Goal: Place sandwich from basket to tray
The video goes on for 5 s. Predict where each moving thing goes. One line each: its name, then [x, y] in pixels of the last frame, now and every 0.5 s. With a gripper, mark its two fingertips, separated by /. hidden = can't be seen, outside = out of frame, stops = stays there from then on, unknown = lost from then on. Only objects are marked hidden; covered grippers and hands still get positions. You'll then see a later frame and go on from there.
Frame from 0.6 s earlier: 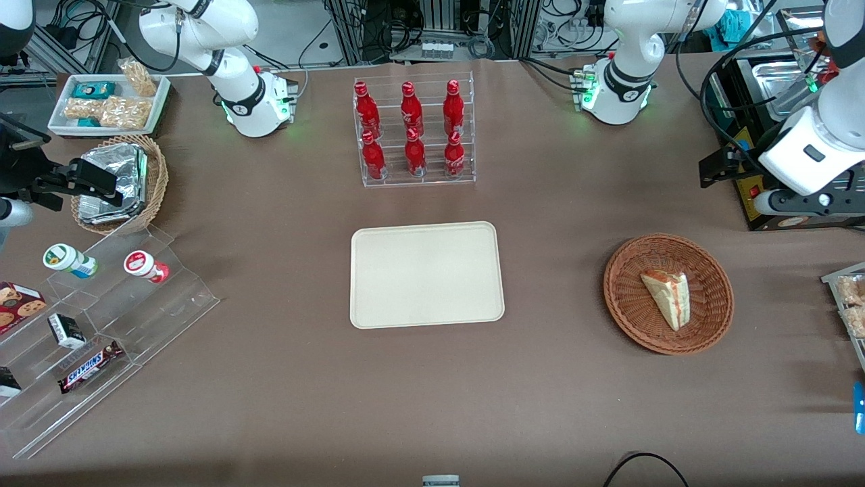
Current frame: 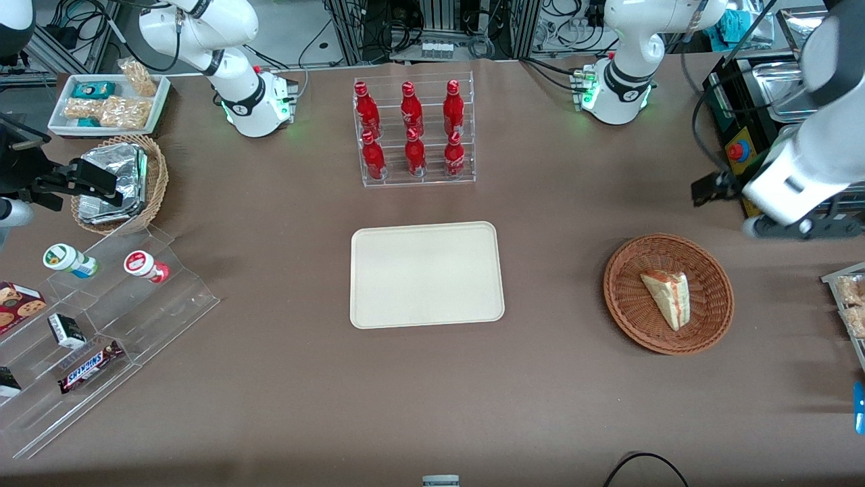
triangular sandwich: [669, 296] [669, 296] [669, 296] [669, 296] [664, 294] [621, 288] [528, 284] [451, 281] [422, 275] stops
gripper: [697, 202]/[751, 202] [676, 257]/[719, 254] [674, 286]/[705, 265] [659, 298]/[684, 275] [661, 290]/[670, 284] [629, 273]/[635, 272] [526, 262]/[531, 262] [445, 261]/[451, 260] [416, 257]/[422, 256] [399, 259]/[426, 255] [456, 256]/[495, 246]

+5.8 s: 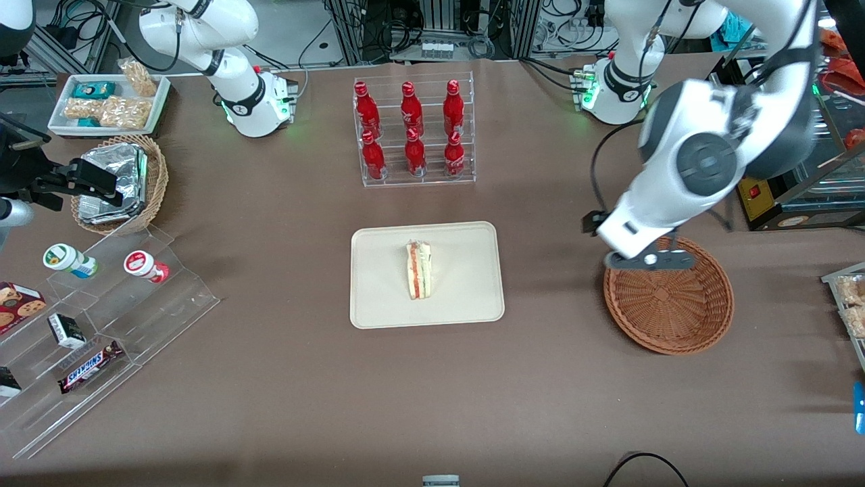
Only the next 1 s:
gripper: [596, 232]/[643, 231] [667, 196]/[721, 199] unknown

